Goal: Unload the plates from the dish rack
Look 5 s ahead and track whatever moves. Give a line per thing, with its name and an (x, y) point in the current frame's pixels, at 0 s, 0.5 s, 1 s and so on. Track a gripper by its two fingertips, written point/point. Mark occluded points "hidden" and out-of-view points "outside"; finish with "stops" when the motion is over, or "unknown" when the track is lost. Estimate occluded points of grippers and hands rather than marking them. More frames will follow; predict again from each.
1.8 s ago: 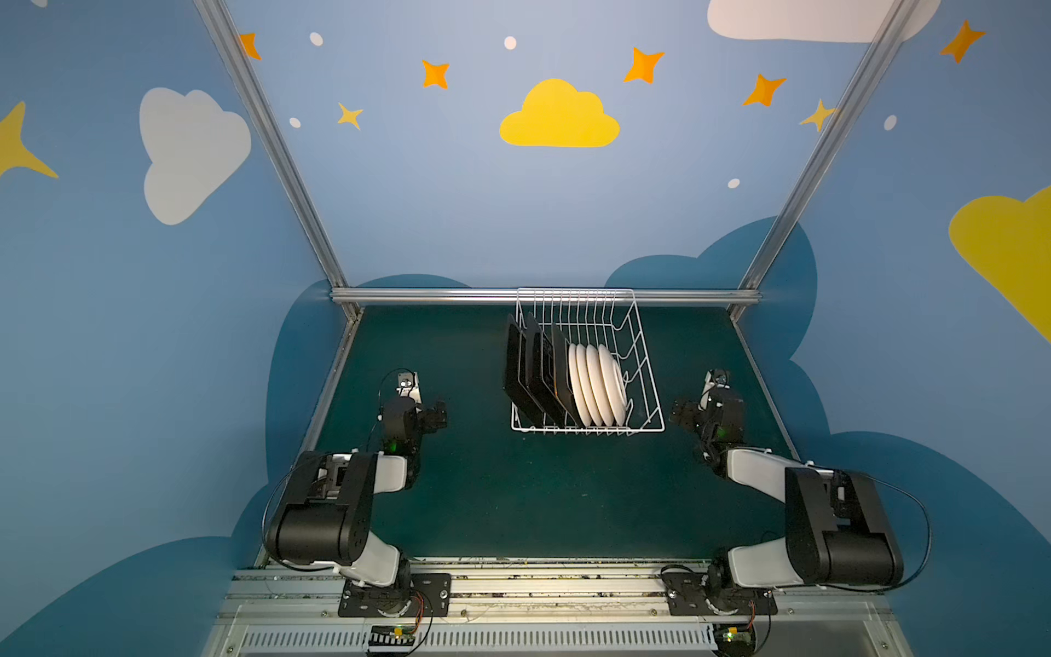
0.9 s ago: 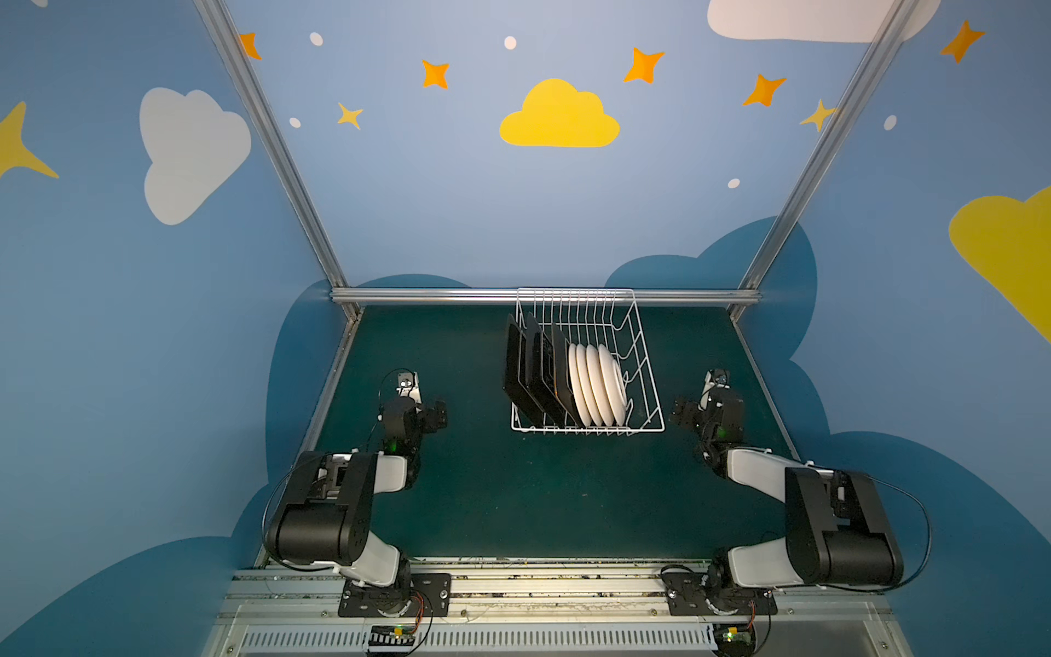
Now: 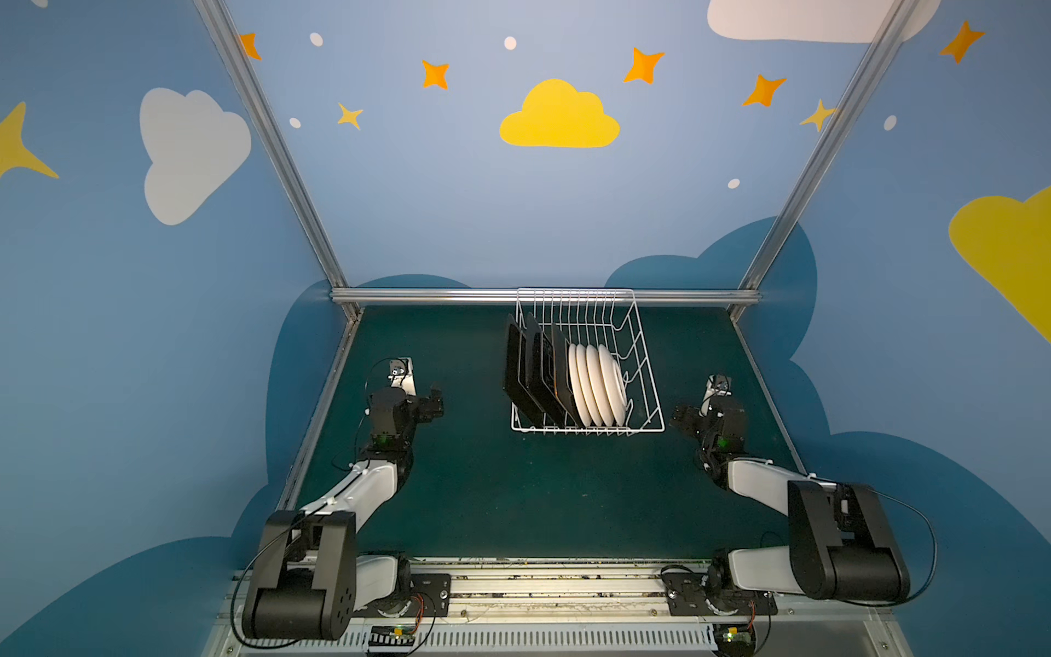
left gripper: (440, 391)/(442, 411) (438, 361)/(442, 391) (467, 338)/(463, 364) (498, 324)/(486, 347) (522, 332)/(511, 345) (521, 335)/(509, 349) (521, 337)/(507, 354) (521, 341)/(507, 357) (521, 344)/(507, 360) stops
right gripper: (677, 407)/(675, 424) (681, 391)/(678, 409) (679, 361)/(681, 386) (667, 337)/(677, 363) (644, 348)/(660, 370) (635, 352)/(652, 373) (627, 355)/(645, 376) stops

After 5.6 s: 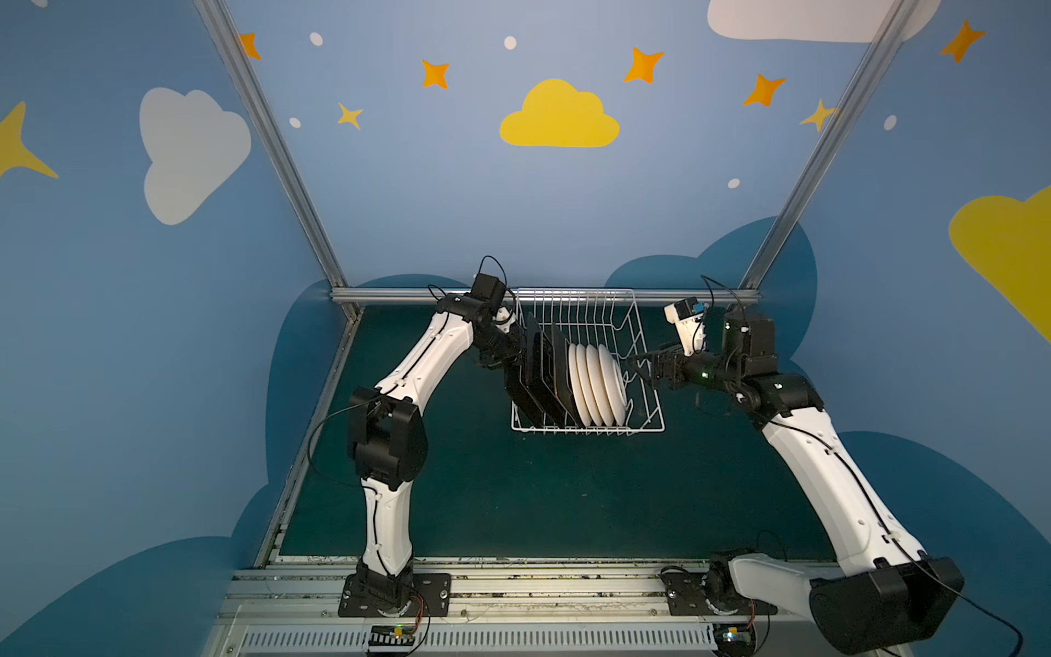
square floral plate with black back: (524, 370) (524, 370) (520, 368) (516, 364) (505, 353) (497, 338) (495, 321) (498, 312) (506, 317) (518, 318) (530, 318)
left gripper: (517, 353)/(511, 360) (517, 353)/(511, 360) (513, 352)/(507, 358) (510, 348)/(503, 354) (499, 336)/(492, 343) (491, 326)/(484, 332) (490, 318)/(483, 324) (492, 318)/(488, 323) (498, 328)/(501, 335) (509, 330)/(511, 337) (520, 331)/(522, 340)
right gripper: (619, 358)/(639, 379) (620, 358)/(640, 379) (621, 358)/(640, 379) (621, 358)/(640, 379) (621, 358)/(640, 379) (622, 353)/(640, 375) (624, 342)/(639, 363) (620, 325)/(634, 348) (606, 299)/(621, 325) (586, 300)/(602, 324) (566, 302)/(583, 322)

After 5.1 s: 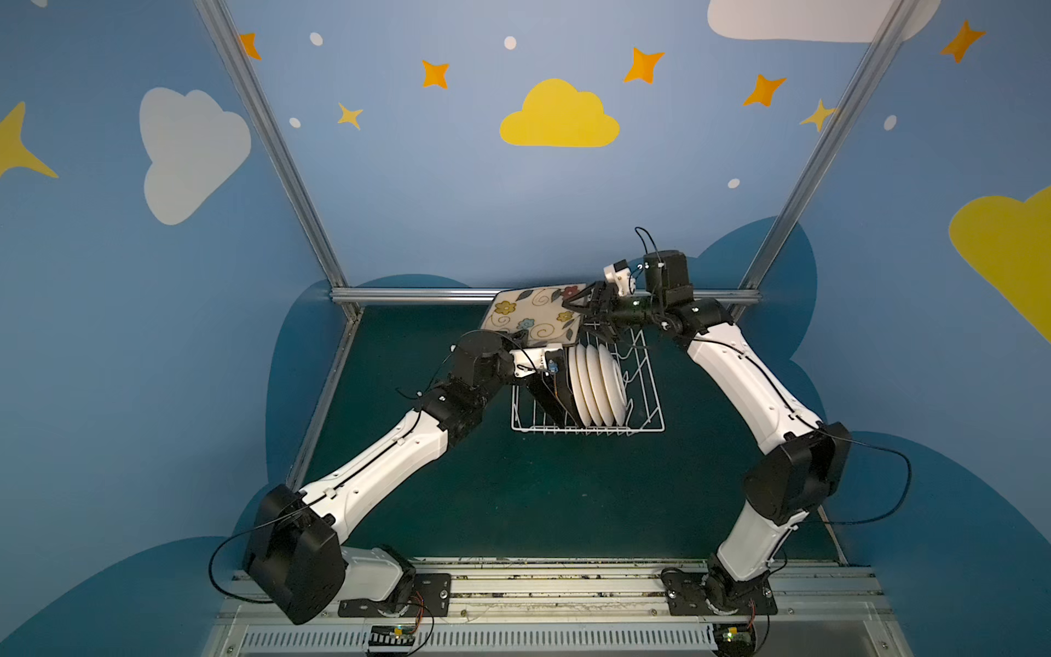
square floral plate with black back: (532, 319) (530, 319) (527, 312) (532, 307) (557, 296) (566, 306) (562, 306) stops
left gripper: (522, 332)/(524, 340) (522, 332)/(524, 340) (521, 319)/(522, 338) (499, 301)/(516, 340) (465, 319)/(490, 371) (482, 312)/(473, 340) (504, 305)/(495, 321) (526, 305)/(519, 313) (537, 308)/(532, 311) stops
right gripper: (562, 302)/(580, 322) (555, 314)/(563, 319) (553, 314)/(560, 317) (557, 309)/(563, 314) (581, 299)/(586, 304) (591, 306)/(596, 311) (587, 308)/(592, 312) stops

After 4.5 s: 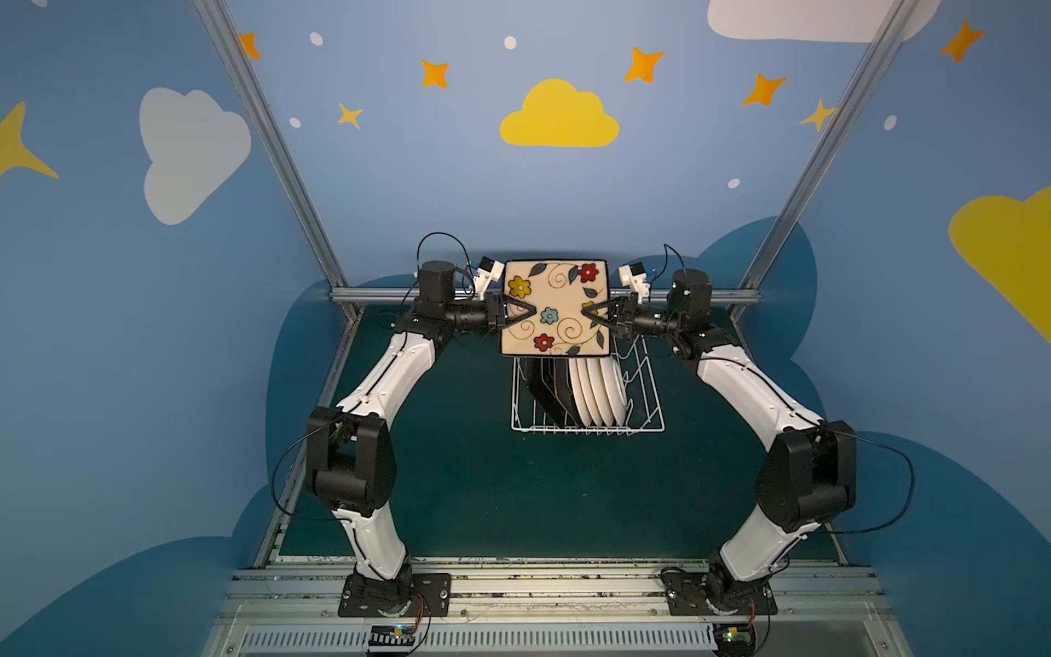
square floral plate with black back: (555, 307) (555, 309) (555, 310) (542, 309) (504, 296) (458, 298) (442, 330) (445, 352) (453, 364) (459, 374) (458, 378)
left gripper: (537, 310)/(532, 314) (535, 312)/(530, 315) (535, 312)/(530, 315) (521, 310)/(516, 314) (484, 299)/(479, 304) (440, 302)/(435, 306) (428, 329)/(423, 334) (433, 348)/(428, 353) (440, 361)/(435, 364) (447, 370)/(442, 373) (445, 373)/(440, 376)
right gripper: (581, 310)/(586, 314) (581, 310)/(586, 314) (580, 309)/(586, 317) (580, 301)/(593, 317) (590, 309)/(606, 327) (578, 347)/(608, 371) (580, 350)/(609, 377) stops

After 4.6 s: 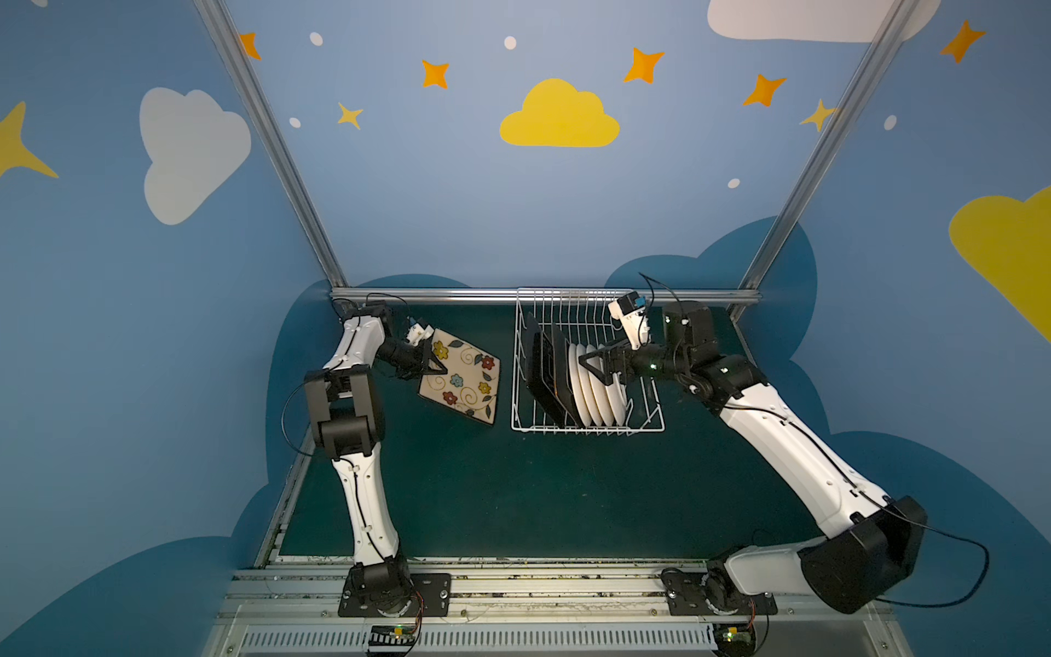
left gripper: (448, 371)/(443, 374) (444, 373)/(439, 376) (440, 375)/(435, 378) (442, 375)/(436, 381) (442, 373)/(434, 381) (455, 354)/(444, 365) (481, 331)/(469, 347) (502, 328)/(490, 345) (520, 337)/(508, 354) (538, 346)/(525, 363) (544, 350)/(529, 365)
right gripper: (578, 358)/(608, 384) (578, 358)/(608, 384) (578, 358)/(608, 384) (578, 358)/(608, 384) (579, 358)/(608, 384) (584, 359)/(612, 385) (592, 361)/(617, 387) (597, 361)/(620, 388) (601, 359)/(622, 389) stops

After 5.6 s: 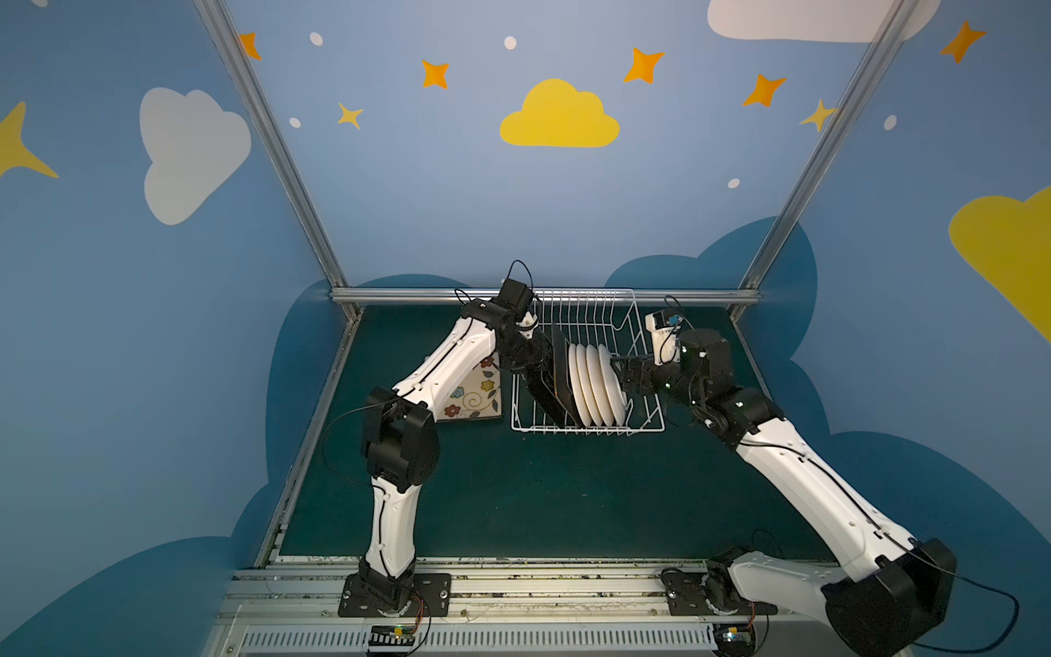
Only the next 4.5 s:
black square plate: (545, 376) (546, 376) (547, 376) (546, 375) (545, 374) (543, 370) (540, 365) (534, 352) (525, 335) (517, 317)
left gripper: (544, 353)/(530, 366) (543, 355)/(533, 366) (542, 358)/(535, 365) (541, 357)/(535, 364) (540, 356)/(534, 362) (537, 353)/(531, 359) (533, 349)/(527, 355) (527, 341)/(521, 347) (520, 331)/(513, 336) (512, 321)/(506, 326)

